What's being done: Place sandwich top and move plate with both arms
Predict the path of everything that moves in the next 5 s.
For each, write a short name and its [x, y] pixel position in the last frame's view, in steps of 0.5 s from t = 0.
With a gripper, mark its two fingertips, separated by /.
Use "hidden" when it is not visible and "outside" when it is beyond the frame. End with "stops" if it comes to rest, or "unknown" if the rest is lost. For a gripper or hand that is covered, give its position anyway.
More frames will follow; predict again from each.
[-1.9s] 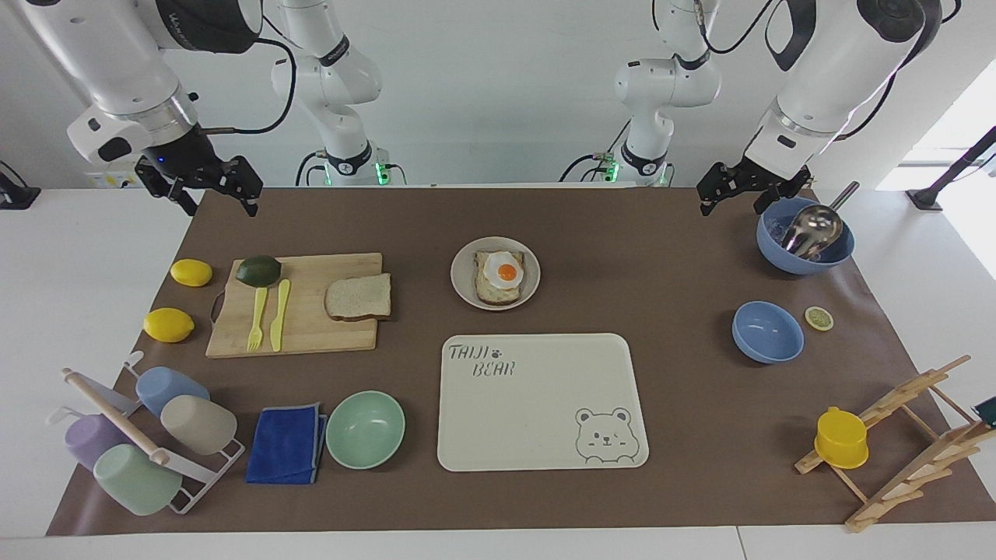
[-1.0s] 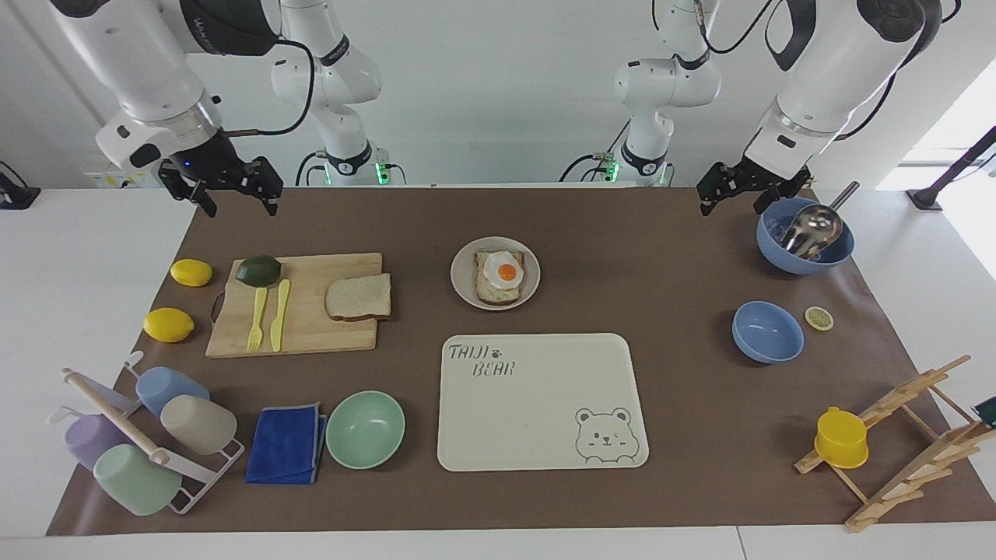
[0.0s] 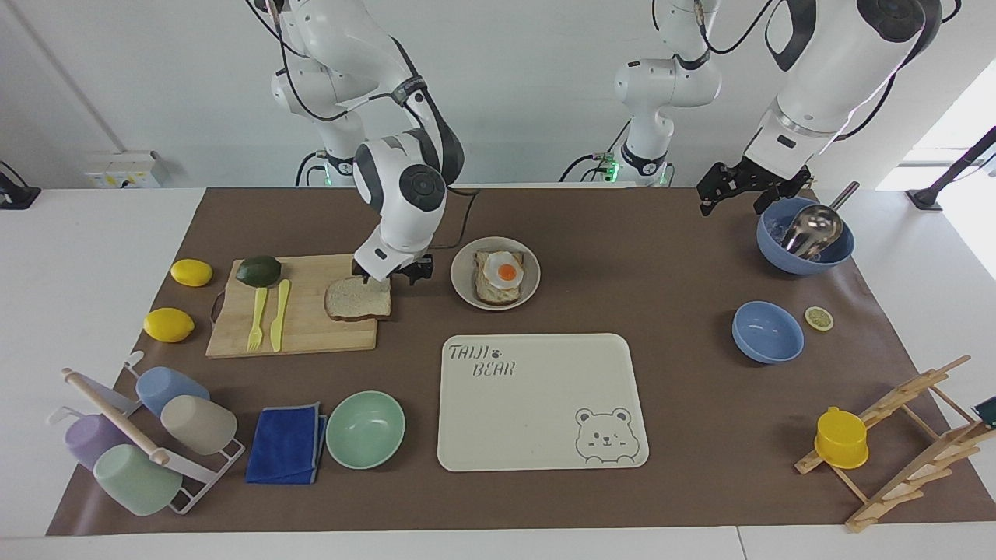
plain bread slice: [358, 297] [358, 297] [358, 297] [358, 297] [356, 297] [391, 291] [476, 271] [491, 272] stops
robot's right gripper: [366, 280]/[408, 282] [361, 287]/[401, 288] [361, 291]/[399, 291] [360, 292]/[395, 292] [367, 294]/[385, 294] [395, 284]/[401, 284] [478, 255]/[483, 255] [496, 258]/[499, 257] [498, 257]/[515, 254] [485, 258]/[523, 252] [341, 244]/[393, 245]

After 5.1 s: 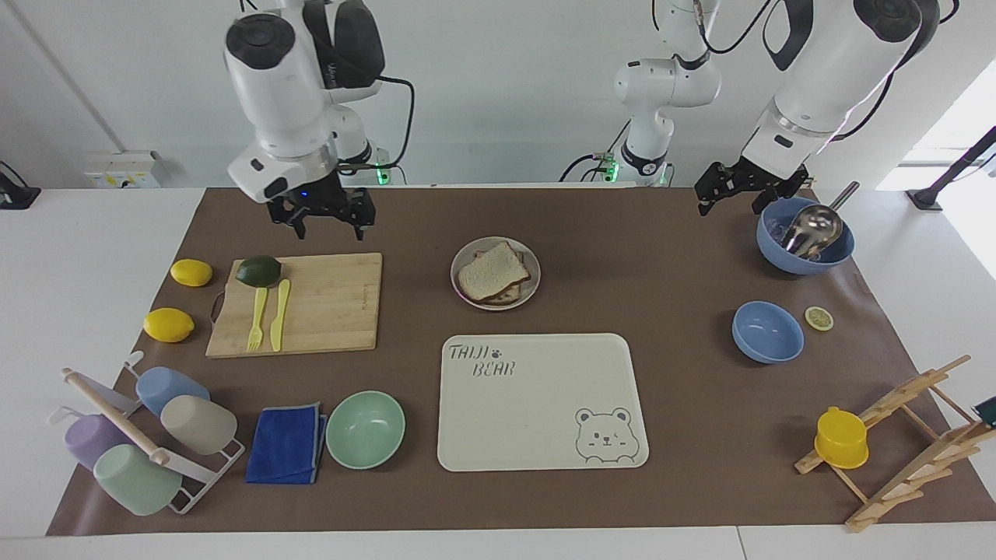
plain bread slice: [493, 272] [493, 272] [493, 272] [493, 272] [493, 272] [493, 272] [493, 272] [494, 272] [495, 274] [502, 281] [523, 325]
round beige plate: [495, 274] [495, 274] [495, 274] [495, 274] [495, 274] [495, 274] [495, 274] [496, 274] [498, 275] [508, 280] [529, 322]
bread slice with fried egg: [500, 277] [500, 277] [500, 277] [500, 277] [500, 277] [500, 277] [500, 277] [500, 277] [502, 278] [511, 285] [532, 328]
robot's left gripper: [706, 211]/[756, 208] [701, 208]/[751, 206] [633, 230]/[678, 225] [573, 252]/[613, 248] [550, 262]/[585, 259] [532, 265]/[562, 264] [532, 268]/[552, 267] [534, 268]/[541, 268] [535, 268]/[536, 268] [555, 274]/[556, 274] [581, 329]/[583, 328]
robot's right gripper: [300, 233]/[354, 235] [257, 220]/[310, 226] [233, 217]/[286, 221] [230, 223]/[284, 224] [225, 223]/[280, 223] [218, 220]/[273, 221] stops

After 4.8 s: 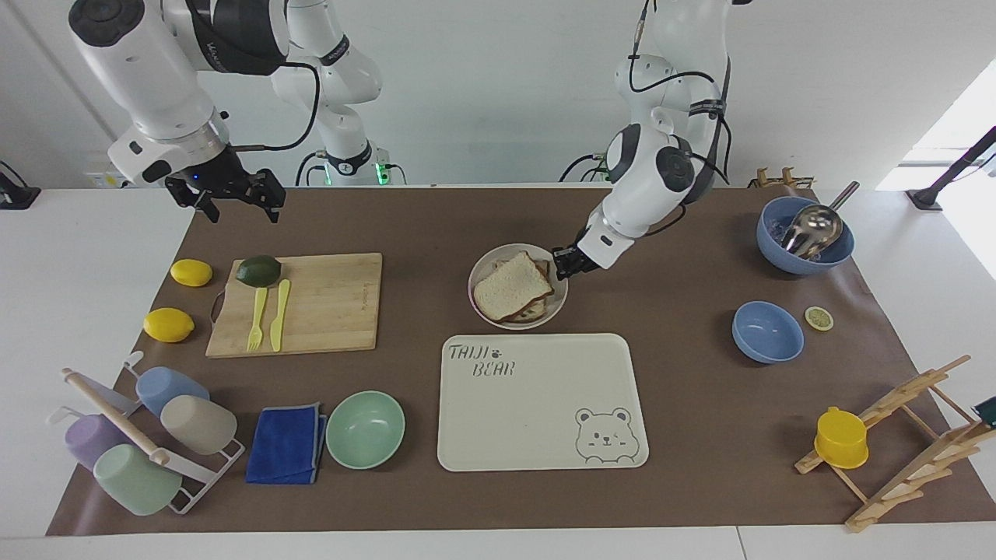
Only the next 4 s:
plain bread slice: [512, 288] [539, 375] [542, 381] stops
round beige plate: [518, 286] [543, 371] [546, 378] stops
bread slice with fried egg: [521, 291] [546, 377] [549, 383] stops
robot's left gripper: [576, 300]/[578, 300] [590, 361]/[592, 361] [593, 370]/[594, 370] [593, 372]/[596, 372] [594, 370]/[627, 369] [684, 329]/[729, 327] [733, 249]/[783, 245] [720, 211]/[768, 208] [718, 210]/[767, 207]

